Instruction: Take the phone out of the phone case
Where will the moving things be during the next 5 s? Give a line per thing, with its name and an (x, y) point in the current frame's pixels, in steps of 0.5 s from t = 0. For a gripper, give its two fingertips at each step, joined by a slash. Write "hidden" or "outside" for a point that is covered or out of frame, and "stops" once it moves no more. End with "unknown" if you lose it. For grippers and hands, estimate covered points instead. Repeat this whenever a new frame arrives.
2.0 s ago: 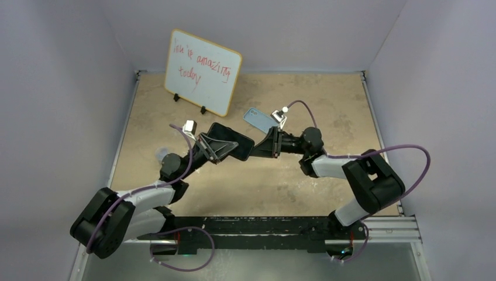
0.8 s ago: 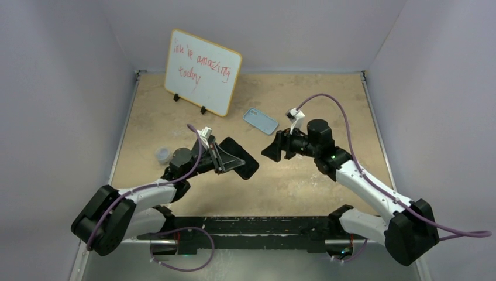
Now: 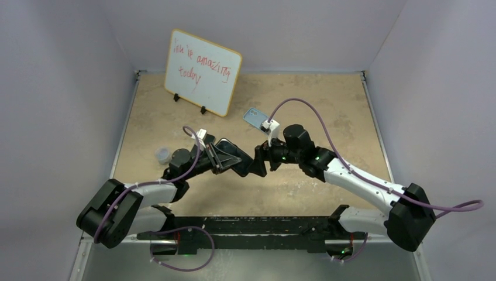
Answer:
black phone in black case: (233, 157) (230, 152) (226, 148) (225, 145) (224, 145) (225, 146) (226, 148) (226, 148) (225, 147) (223, 146) (222, 145)
robot's left gripper: (240, 160)/(241, 159) (235, 154)/(236, 153) (233, 150)/(233, 149) (231, 146)/(231, 145) (231, 148)/(230, 146) (230, 147)/(230, 146) (231, 151)/(230, 150) (232, 151)/(231, 150) (232, 150)/(231, 149) (230, 149)/(229, 148) (229, 147)/(228, 146)
robot's right gripper: (248, 168)/(259, 158) (251, 169)/(259, 161) (239, 169)/(244, 163) (235, 166)/(239, 160) (233, 165)/(235, 160) (234, 165)/(234, 164) (234, 163)/(235, 160) (238, 172)/(241, 162) (232, 173)/(234, 163) (232, 167)/(232, 164) (231, 164)/(232, 162)

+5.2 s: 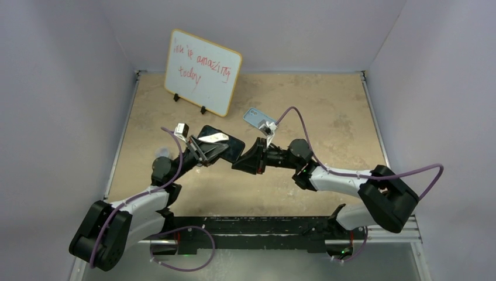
black phone in black case: (222, 144) (223, 149) (227, 152) (228, 151) (228, 151) (227, 150) (226, 149) (226, 149) (227, 151) (227, 153) (231, 154)
robot's left gripper: (229, 146)/(228, 145) (230, 151)/(229, 150) (233, 155)/(233, 155) (234, 154)/(234, 154) (233, 153)/(233, 153) (234, 153)/(234, 153) (234, 152)/(234, 152) (231, 147)/(231, 147) (225, 141)/(225, 140) (227, 144)/(226, 143) (231, 143)/(230, 143)
robot's right gripper: (233, 163)/(233, 161) (239, 152)/(239, 152) (245, 153)/(250, 148) (250, 155)/(259, 149) (248, 153)/(255, 147) (240, 155)/(244, 151) (239, 155)/(240, 154) (239, 154)/(239, 154) (238, 155)/(239, 155) (245, 160)/(247, 155) (249, 169)/(249, 164)

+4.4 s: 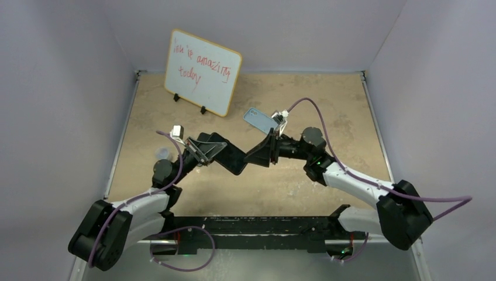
robot's left gripper: (226, 143)/(226, 143) (230, 143)/(230, 142) (233, 145)/(232, 145) (235, 147)/(234, 146) (236, 147)/(235, 147) (235, 147)/(234, 146) (237, 145)/(237, 145) (238, 150)/(237, 150) stops
robot's right gripper: (244, 159)/(246, 154) (248, 168)/(249, 163) (249, 173)/(248, 167) (250, 173)/(248, 167) (251, 175)/(251, 174) (249, 175)/(248, 171) (249, 176)/(247, 170) (247, 180)/(246, 180) (242, 182)/(242, 181) (240, 178)/(240, 177) (240, 178)/(240, 177)

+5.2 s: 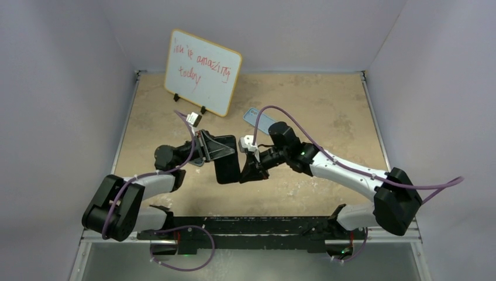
black phone in black case: (226, 159) (223, 152) (221, 149) (221, 149) (223, 150) (229, 157) (236, 166) stops
robot's left gripper: (236, 150)/(235, 150) (232, 142)/(232, 142) (228, 137)/(229, 137) (229, 139)/(229, 139) (230, 140)/(230, 140) (239, 152)/(240, 151) (243, 161)/(245, 159) (239, 161)/(244, 159) (229, 159)/(238, 157) (222, 159)/(232, 156) (212, 152)/(222, 150)
robot's right gripper: (239, 179)/(239, 178) (234, 167)/(234, 167) (233, 165)/(233, 165) (232, 157)/(234, 155) (232, 156)/(234, 154) (240, 167)/(241, 167) (246, 169)/(246, 169) (248, 165)/(248, 165) (248, 161)/(252, 159) (242, 167)/(258, 159) (236, 177)/(252, 164)

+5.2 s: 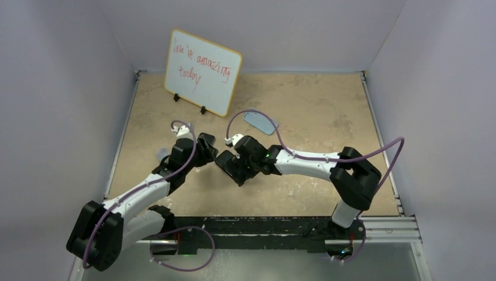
robot's left gripper: (206, 153)/(216, 150) (196, 156)/(207, 152) (195, 158)/(206, 154) (196, 158)/(207, 154) (200, 159)/(210, 155) (212, 161)/(221, 158) (220, 167)/(228, 164) (224, 166)/(230, 162) (225, 166)/(229, 164) (223, 167)/(229, 163) (222, 163)/(227, 157)
robot's right gripper: (236, 180)/(252, 166) (236, 184)/(250, 169) (237, 181)/(249, 168) (237, 182)/(249, 169) (237, 180)/(249, 169) (238, 173)/(251, 167) stops

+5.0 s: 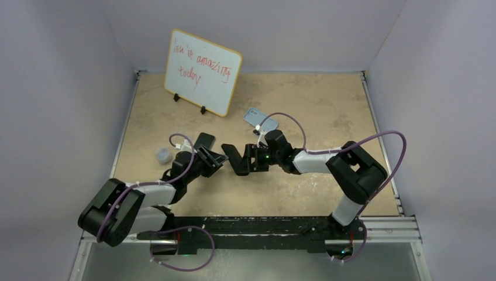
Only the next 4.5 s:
robot's right gripper: (237, 170)/(247, 169) (237, 170)/(247, 170) (238, 171)/(247, 171) (245, 169)/(245, 169) (233, 169)/(246, 165) (233, 178)/(247, 173) (230, 176)/(244, 171) (228, 178)/(242, 172) (229, 177)/(242, 172) (235, 173)/(246, 172)

